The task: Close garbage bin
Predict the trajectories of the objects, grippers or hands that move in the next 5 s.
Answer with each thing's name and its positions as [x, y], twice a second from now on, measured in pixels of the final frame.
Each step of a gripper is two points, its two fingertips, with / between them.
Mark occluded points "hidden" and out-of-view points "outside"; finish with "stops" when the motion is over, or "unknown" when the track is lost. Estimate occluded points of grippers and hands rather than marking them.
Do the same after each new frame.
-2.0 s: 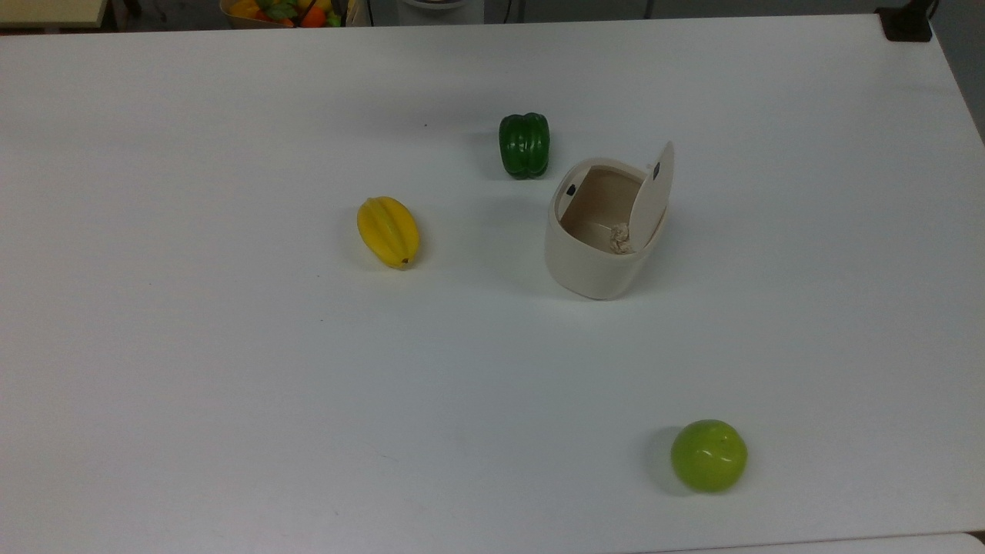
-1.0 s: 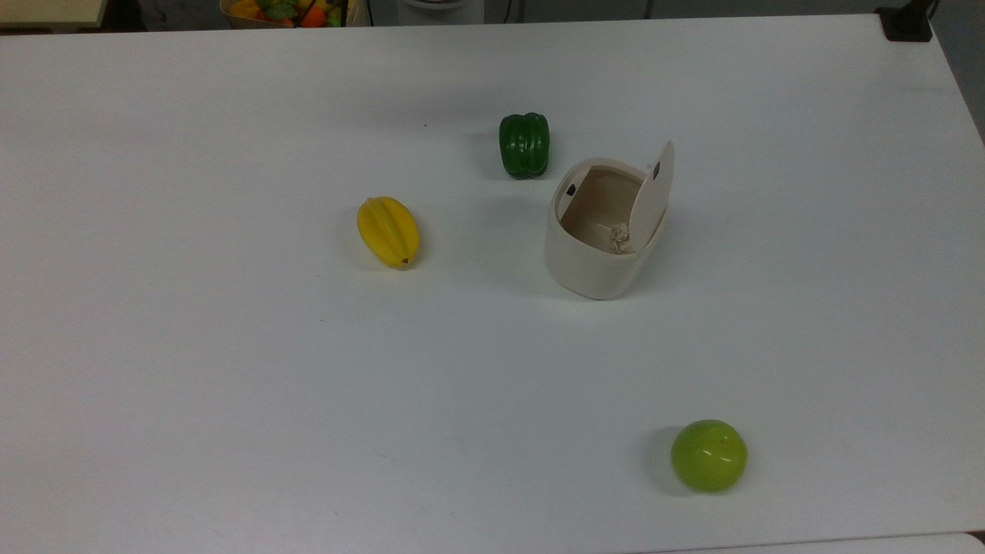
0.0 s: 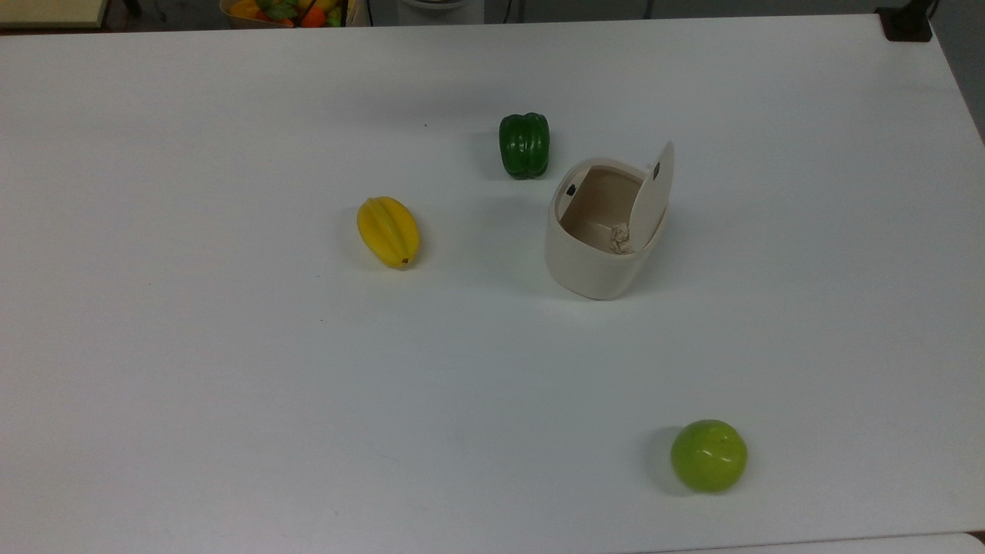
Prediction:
gripper: outside/[334, 2] outside/[349, 6] [292, 4]/[365, 15] [342, 22]/[350, 23] [438, 18]/[439, 18] [551, 55]/[551, 54] [608, 141]/[608, 141] [669, 153]/[669, 152] [678, 179]/[679, 179] [641, 166]/[642, 166] [602, 177]/[602, 176]

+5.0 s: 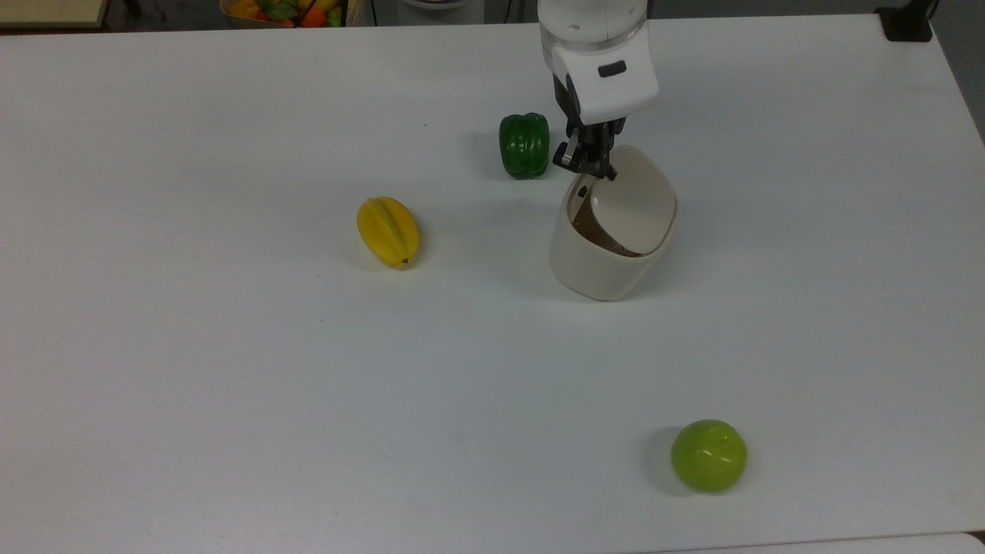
gripper: [602, 177]/[602, 177] [596, 182]/[596, 182] [585, 196]/[586, 195] [585, 200]/[585, 200] [575, 178]/[575, 177] [446, 52]/[447, 51] [292, 20]/[294, 20] [255, 13]/[303, 13] outside outside outside

